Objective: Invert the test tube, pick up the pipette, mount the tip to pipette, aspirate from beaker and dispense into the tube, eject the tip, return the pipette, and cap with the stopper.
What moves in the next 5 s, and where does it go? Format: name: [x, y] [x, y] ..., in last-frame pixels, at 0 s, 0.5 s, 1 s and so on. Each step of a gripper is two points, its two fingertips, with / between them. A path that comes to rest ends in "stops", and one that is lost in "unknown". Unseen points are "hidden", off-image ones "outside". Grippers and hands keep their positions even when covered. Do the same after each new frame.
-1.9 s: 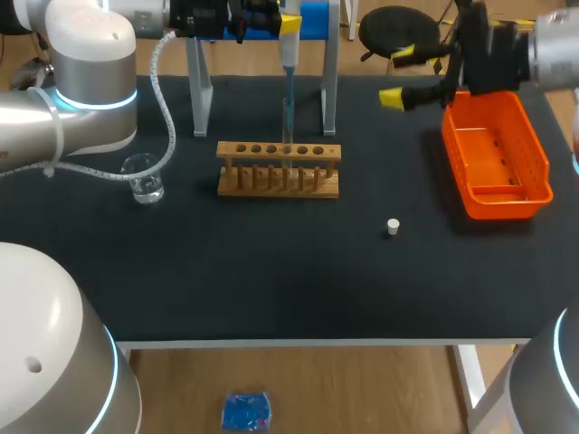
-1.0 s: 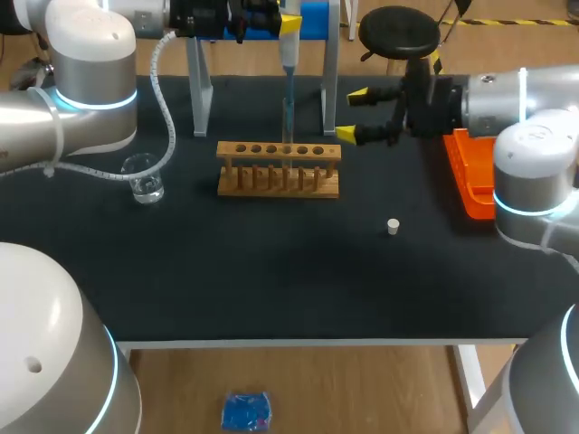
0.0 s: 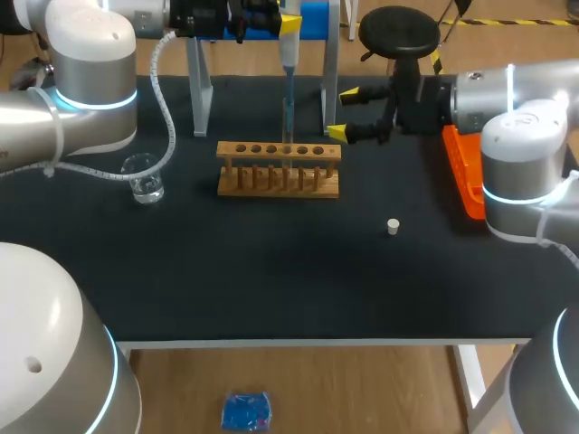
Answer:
white and blue pipette: [289, 38] [288, 35] [289, 30] [291, 28] [291, 23] [292, 18] [291, 13] [288, 7] [280, 6] [258, 30] [263, 79]
clear pipette tip: [289, 128] [289, 125] [289, 120] [289, 119] [289, 114] [290, 110] [289, 106] [287, 101] [280, 100] [259, 122] [262, 167]
robot's left gripper: [298, 11]/[301, 19] [297, 8]/[300, 16] [300, 1]/[303, 10] outside/[304, 8] outside/[304, 1] outside outside outside outside outside [264, 45]/[268, 55]

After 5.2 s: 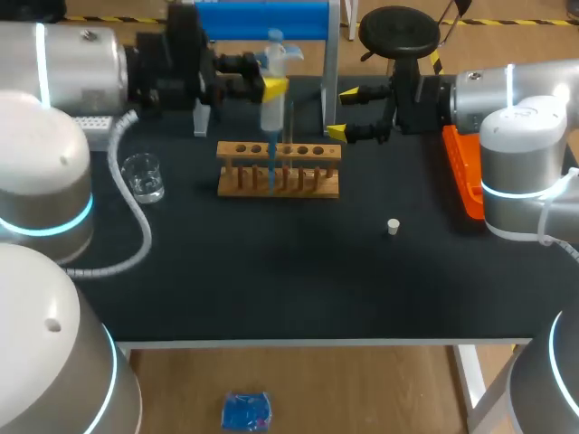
white and blue pipette: [273, 102] [295, 124] [302, 134] [303, 138] [305, 139] stops
clear pipette tip: [271, 187] [289, 204] [306, 206] [307, 210] [302, 214] stops
robot's left gripper: [281, 68]/[285, 79] [303, 91]/[309, 102] [309, 105]/[315, 116] [307, 111]/[313, 121] [313, 110]/[318, 120] [315, 113]/[321, 124] stops
robot's right gripper: [325, 130]/[336, 101] [325, 130]/[336, 101] [325, 130]/[336, 101] [325, 130]/[336, 101] [325, 130]/[336, 101] [325, 130]/[336, 101] [325, 130]/[336, 101] [330, 139]/[337, 110] [363, 161]/[361, 126] [362, 177]/[354, 137] [331, 169]/[325, 131]

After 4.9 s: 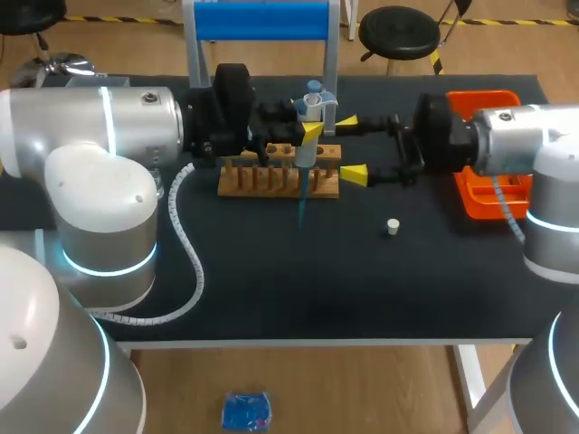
clear pipette tip: [300, 216] [300, 216] [301, 215] [305, 212] [309, 209] [309, 210] [309, 211] [310, 210] [310, 208] [299, 211] [296, 212]
robot's right gripper: [337, 170]/[331, 132] [314, 162]/[309, 126] [296, 161]/[294, 123] [286, 155]/[285, 118] [285, 142]/[285, 126] [288, 143]/[287, 130] [289, 158]/[286, 119] [293, 146]/[290, 118] [293, 141]/[292, 130] stops

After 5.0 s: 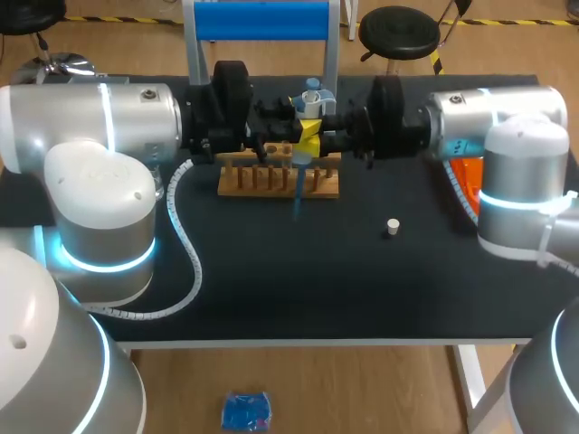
white and blue pipette: [306, 137] [310, 134] [313, 131] [342, 123] [408, 107] [476, 94] [538, 89] [547, 92] [538, 92] [532, 91] [532, 91]
clear pipette tip: [296, 212] [302, 210] [308, 208] [333, 202] [388, 189] [446, 175] [503, 161] [512, 163] [506, 162] [501, 160] [501, 160]
robot's left gripper: [315, 110]/[320, 121] [316, 110]/[321, 121] [311, 101]/[328, 135] stops
robot's right gripper: [290, 141]/[288, 130] [291, 140]/[290, 130] [292, 138]/[291, 127] [311, 130]/[309, 120] [375, 107]/[372, 97] [462, 90]/[460, 80] [527, 87]/[525, 77] [534, 87]/[532, 78] [522, 88]/[519, 80] [519, 93]/[515, 84] [519, 92]/[515, 84]

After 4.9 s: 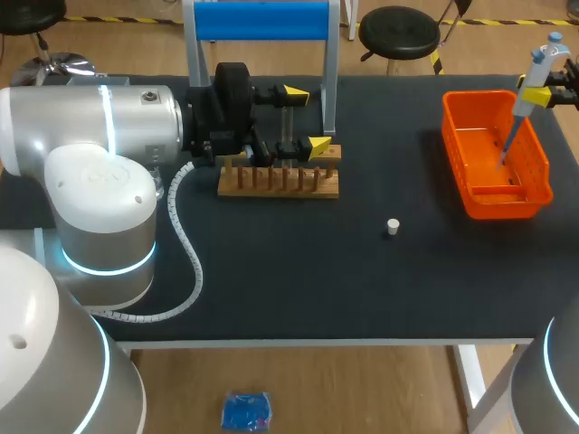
robot's left gripper: [310, 99]/[329, 138] [310, 99]/[329, 138] [347, 71]/[365, 112] [414, 29]/[435, 63] [471, 33]/[495, 67] [481, 36]/[506, 70] [515, 24]/[536, 55] [540, 38]/[544, 43] [541, 40]/[541, 40] stops

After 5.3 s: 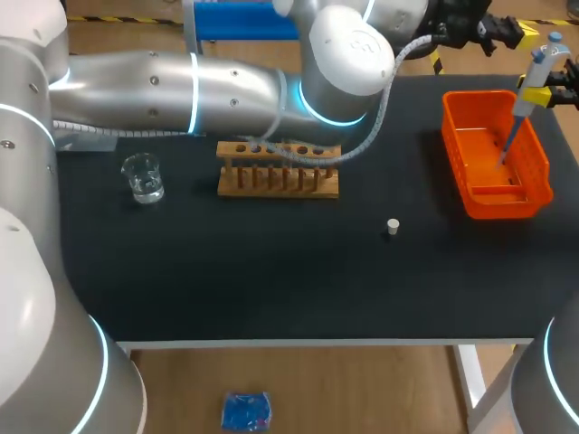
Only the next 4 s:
clear pipette tip: [501, 160] [501, 160] [501, 160] [502, 161] [503, 162] [504, 163] [488, 178] [487, 193] [494, 197]
robot's left gripper: [538, 35]/[538, 35] [541, 36]/[541, 36] [544, 38]/[544, 38] [544, 43]/[544, 43] [543, 46]/[543, 46] [543, 47]/[543, 47] [543, 52]/[543, 52] [543, 54]/[543, 54] [547, 38]/[549, 42]

